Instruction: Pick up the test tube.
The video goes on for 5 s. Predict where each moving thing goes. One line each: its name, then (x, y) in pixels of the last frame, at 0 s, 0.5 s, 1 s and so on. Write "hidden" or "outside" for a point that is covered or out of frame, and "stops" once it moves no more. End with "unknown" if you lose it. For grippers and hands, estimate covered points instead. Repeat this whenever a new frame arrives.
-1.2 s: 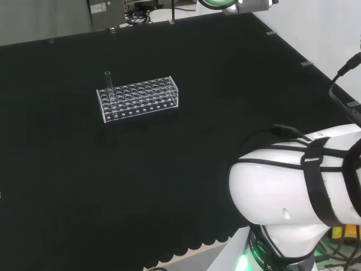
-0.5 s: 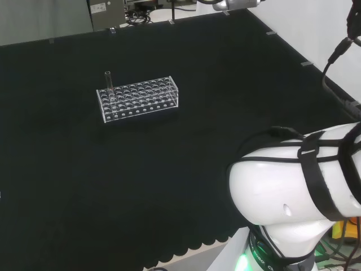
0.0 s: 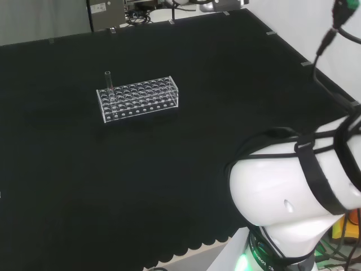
robot's hand: outside (145, 2) (123, 14) (113, 35) (108, 54) (104, 74) (105, 79) (105, 80) (99, 82) (107, 82) (108, 76)

